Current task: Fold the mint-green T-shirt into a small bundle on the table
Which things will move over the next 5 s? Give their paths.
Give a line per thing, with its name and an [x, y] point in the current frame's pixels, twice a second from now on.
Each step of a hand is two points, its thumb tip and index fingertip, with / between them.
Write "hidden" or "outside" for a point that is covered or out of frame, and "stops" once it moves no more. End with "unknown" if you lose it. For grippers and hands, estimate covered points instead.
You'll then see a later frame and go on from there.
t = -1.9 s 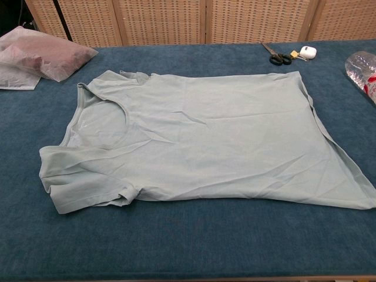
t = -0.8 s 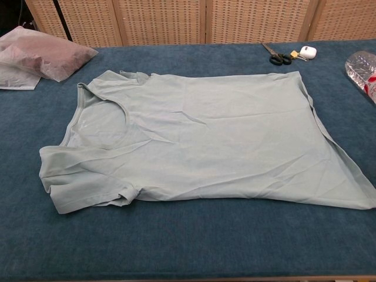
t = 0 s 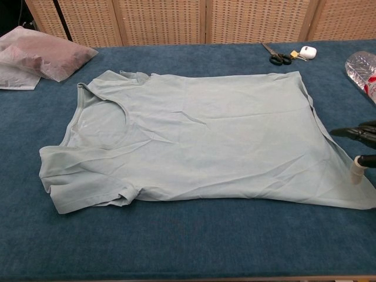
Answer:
mint-green T-shirt: [199, 141] [199, 141] [199, 141] [199, 140] [199, 140] [199, 140] [199, 140] [199, 140] [199, 140] [199, 142] [197, 153]
left robot hand: outside outside outside outside outside outside [39, 204]/[63, 165] [64, 196]/[79, 174] [63, 194]/[59, 188] [51, 201]/[44, 196] [27, 228]/[21, 223]
right robot hand: [375, 209]/[355, 183] [370, 206]/[348, 182] [367, 192]/[351, 178] [367, 195]/[369, 191] [367, 197]/[371, 192] [367, 195]/[372, 191] [368, 192]/[373, 187] [369, 188]/[375, 184] [370, 188]/[375, 184] [371, 195]/[375, 192] [375, 220]/[375, 215]

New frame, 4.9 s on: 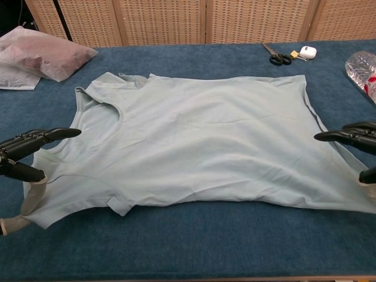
mint-green T-shirt: [198, 147] [193, 179] [190, 199] [189, 204] [189, 188] [189, 165] [186, 152] [183, 149] [183, 149] [182, 146] [182, 144]
left robot hand: [32, 219]/[24, 214] [9, 264]/[7, 258] [0, 281]/[0, 280] [0, 281]/[0, 277] [2, 226]/[0, 220] [29, 149]/[24, 144] [52, 114]/[45, 109] [61, 111]/[54, 106] [67, 111]/[61, 106] [67, 110]/[61, 104] [70, 110]/[64, 105]
right robot hand: [375, 210]/[375, 206] [375, 259]/[375, 253] [375, 281]/[375, 278] [375, 281]/[375, 279] [375, 222]/[375, 216] [358, 143]/[363, 137] [329, 113]/[336, 107] [308, 112]/[314, 107] [305, 117]/[291, 91] [332, 109]/[304, 57] outside

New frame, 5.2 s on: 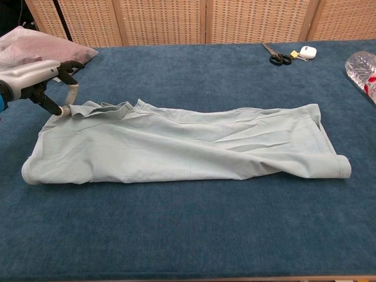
left robot hand: [73, 110]/[67, 105] [70, 107]/[65, 102] [66, 107]/[68, 85] [55, 118]/[70, 61] [29, 132]/[49, 77] [31, 140]/[48, 109] [41, 143]/[54, 119] [52, 141]/[64, 121] [60, 140]/[71, 125] [63, 137]/[69, 129] [63, 133]/[66, 127]

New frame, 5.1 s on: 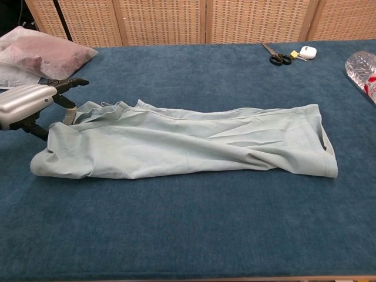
mint-green T-shirt: [180, 141] [174, 141] [147, 140] [97, 135] [54, 128] [24, 123] [20, 121] [31, 120] [51, 122] [67, 125] [73, 127]
left robot hand: [63, 132]/[65, 126] [51, 127]/[51, 122] [28, 122]/[28, 116] outside outside outside outside [0, 46]/[2, 39] [36, 67]/[39, 59] [80, 90]/[83, 82] [102, 101]/[119, 82]

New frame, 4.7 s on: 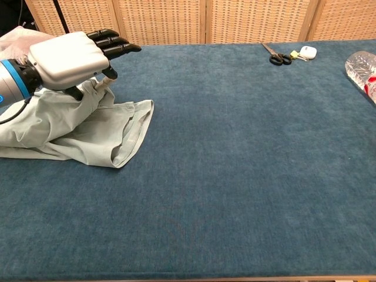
left robot hand: [93, 96]/[96, 89] [108, 105]/[134, 77] [121, 110]/[163, 62] [119, 98]/[150, 37] [74, 101]/[98, 53] [55, 122]/[71, 90] [71, 122]/[76, 100] [74, 119]/[77, 106] [87, 141]/[92, 124] [97, 157]/[102, 143] [100, 173]/[109, 159]

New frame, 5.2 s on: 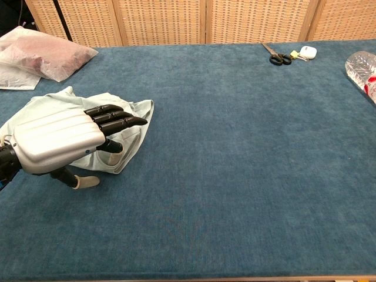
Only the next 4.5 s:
left robot hand: [99, 180]/[112, 164] [98, 166]/[116, 129] [87, 178]/[137, 115] [81, 127]/[114, 59] [89, 132]/[120, 73] [109, 132]/[140, 75] [126, 136]/[159, 79] [126, 140]/[156, 86] [108, 121]/[134, 60] [49, 100]/[62, 27]

